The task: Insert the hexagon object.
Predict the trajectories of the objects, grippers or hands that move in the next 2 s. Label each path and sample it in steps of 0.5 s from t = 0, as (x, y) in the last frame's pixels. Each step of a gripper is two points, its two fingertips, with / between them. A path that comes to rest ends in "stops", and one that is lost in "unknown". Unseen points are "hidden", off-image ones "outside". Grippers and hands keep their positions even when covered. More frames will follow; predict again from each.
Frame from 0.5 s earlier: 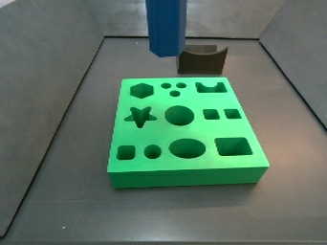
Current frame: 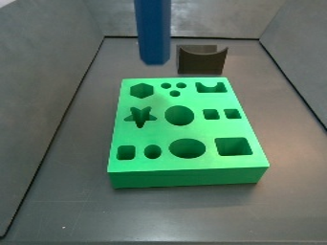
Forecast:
blue hexagonal peg: (153, 18) (145, 47) (139, 53) (139, 60) (141, 72)
robot gripper: outside (125, 26)/(160, 30) (120, 32)/(152, 38) (121, 39)/(151, 46) (124, 52)/(153, 60)

